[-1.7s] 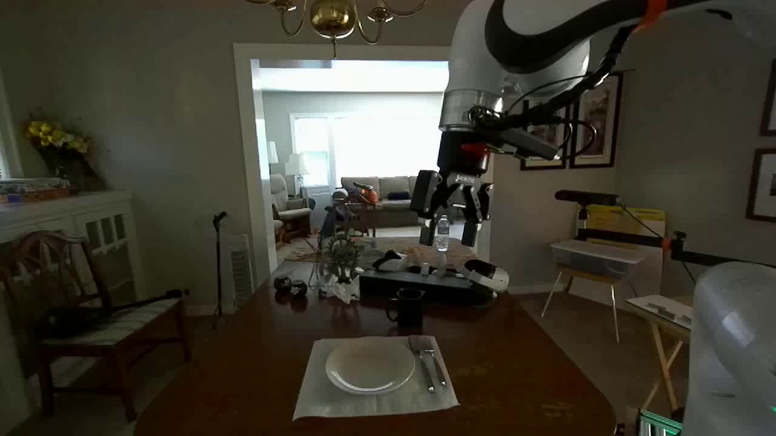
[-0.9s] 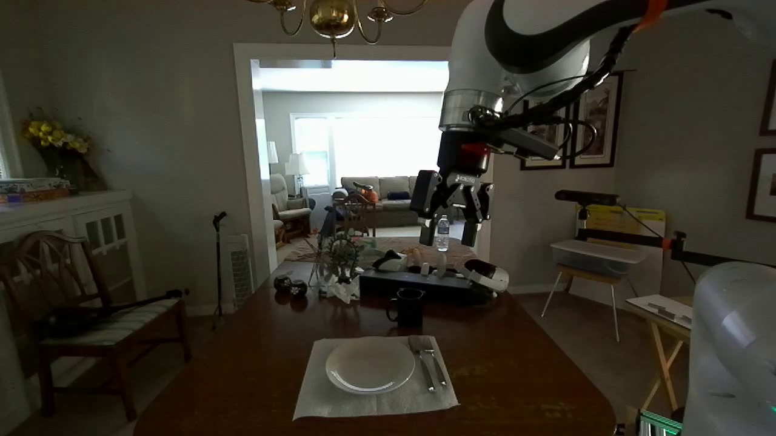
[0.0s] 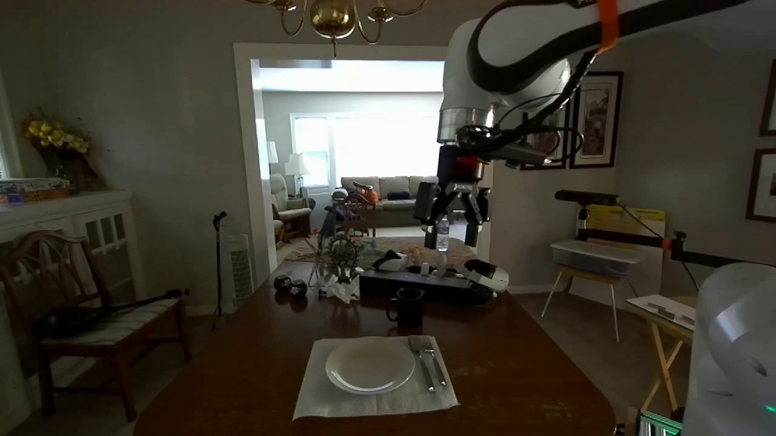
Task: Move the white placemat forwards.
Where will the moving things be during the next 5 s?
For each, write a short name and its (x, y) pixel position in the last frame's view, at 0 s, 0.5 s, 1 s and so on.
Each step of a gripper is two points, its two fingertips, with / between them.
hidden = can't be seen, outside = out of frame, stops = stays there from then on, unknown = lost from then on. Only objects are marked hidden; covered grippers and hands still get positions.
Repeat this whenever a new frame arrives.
gripper: (469, 246)/(432, 249) (450, 247)/(416, 255) (445, 246)/(412, 254) (445, 247)/(412, 255) (407, 270)/(381, 283) (390, 285)/(365, 299) (384, 298)/(359, 314) (368, 325)/(341, 351) (368, 335)/(340, 360) (368, 348)/(339, 375) (373, 348)/(344, 374)

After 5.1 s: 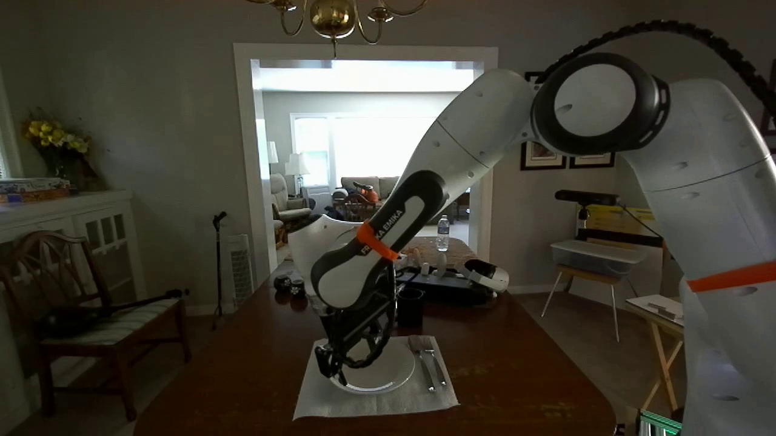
gripper: (374, 353)/(345, 381) (376, 361)/(351, 390) (374, 362)/(349, 395) (373, 367)/(352, 397) (368, 373)/(352, 398) (365, 380)/(354, 397) (361, 384)/(354, 397) (355, 384)/(353, 388) (355, 386)/(353, 391) (352, 392)/(349, 396) (348, 399)/(346, 404)

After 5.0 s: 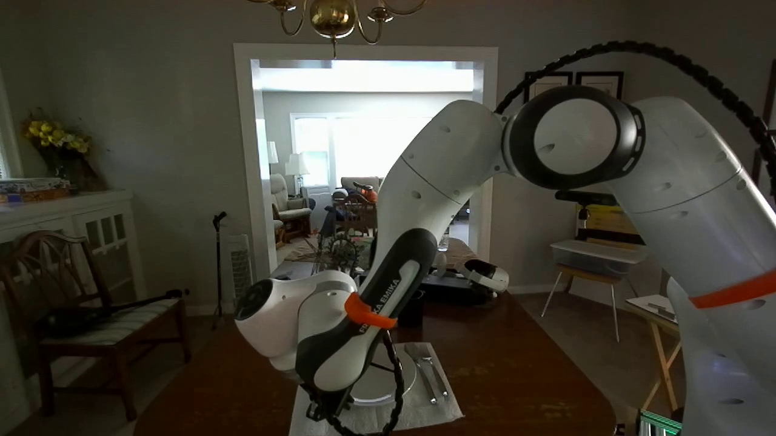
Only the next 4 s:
silver spoon: (422, 371) (425, 375) (428, 381) (429, 384) stops
silver fork: (434, 368) (437, 373) (441, 379) (443, 381) stops
gripper: (348, 399)/(346, 404) (350, 405)/(348, 410) (352, 411)/(350, 416) (353, 410)/(348, 419) (356, 400)/(336, 434) (356, 387)/(330, 430) (341, 369)/(310, 408) (336, 316)/(299, 339) (364, 301)/(320, 311)

